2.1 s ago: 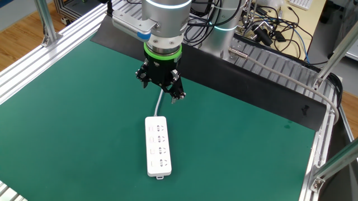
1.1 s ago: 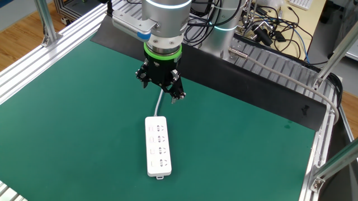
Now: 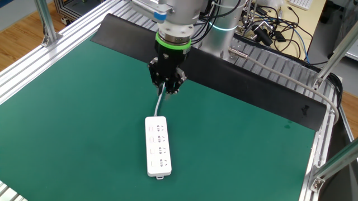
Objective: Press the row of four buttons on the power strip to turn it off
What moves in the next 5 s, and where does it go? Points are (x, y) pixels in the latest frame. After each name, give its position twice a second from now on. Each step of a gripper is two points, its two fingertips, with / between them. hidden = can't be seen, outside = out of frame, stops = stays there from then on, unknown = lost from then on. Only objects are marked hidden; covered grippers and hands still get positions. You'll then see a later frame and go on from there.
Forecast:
gripper: (166, 98)/(160, 95) (162, 99)/(162, 99) (157, 104)/(157, 104) (151, 109)/(151, 109) (148, 116)/(148, 116) (146, 116)/(146, 116) (146, 115)/(146, 115) (147, 115)/(147, 115) (152, 114)/(152, 114) (152, 115)/(152, 115) (148, 118)/(148, 118)

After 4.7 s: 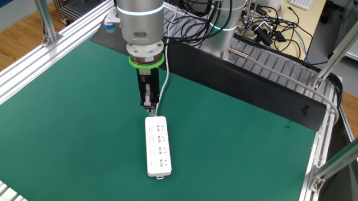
gripper: (152, 115)/(152, 115) (147, 119)/(147, 119) (146, 121)/(146, 121) (145, 122)/(145, 122) (143, 125)/(144, 124) (138, 129)/(143, 126) (130, 132)/(145, 123) (126, 135)/(151, 119) stops

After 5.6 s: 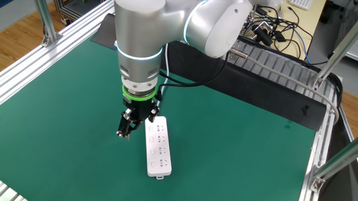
gripper: (127, 138)/(150, 122) (128, 139)/(151, 123) (128, 139)/(151, 124) (128, 139)/(151, 123) (128, 140)/(151, 123) (127, 140)/(151, 123) (129, 141)/(153, 124) (129, 145)/(152, 128) (129, 145)/(152, 128) (127, 148)/(150, 131) (126, 146)/(149, 130)

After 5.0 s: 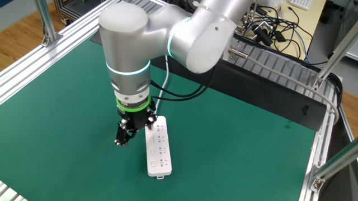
gripper: (126, 146)/(149, 130) (127, 146)/(150, 130) (127, 146)/(151, 130) (129, 147)/(152, 130) (127, 146)/(150, 129) (125, 144)/(148, 128) (132, 141)/(154, 123) (139, 139)/(160, 121) (137, 139)/(157, 121) (133, 141)/(154, 122) (131, 143)/(152, 125)

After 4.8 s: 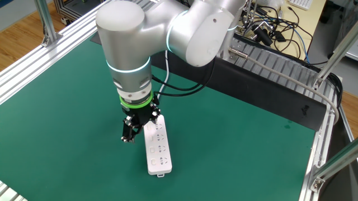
gripper: (132, 142)/(153, 124) (129, 146)/(151, 127) (129, 147)/(150, 128) (127, 148)/(149, 129) (127, 148)/(149, 130) (127, 153)/(149, 134) (125, 157)/(148, 138) (127, 159)/(151, 140) (125, 159)/(148, 140) stops

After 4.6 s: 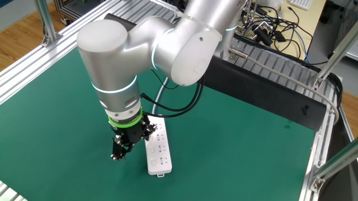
gripper: (124, 160)/(147, 141) (124, 160)/(148, 141) (126, 160)/(149, 141) (127, 160)/(150, 141) (129, 159)/(152, 140) (131, 157)/(153, 138) (130, 157)/(153, 138) (129, 157)/(152, 139) (130, 158)/(153, 140) (132, 160)/(156, 141) (131, 162)/(154, 143)

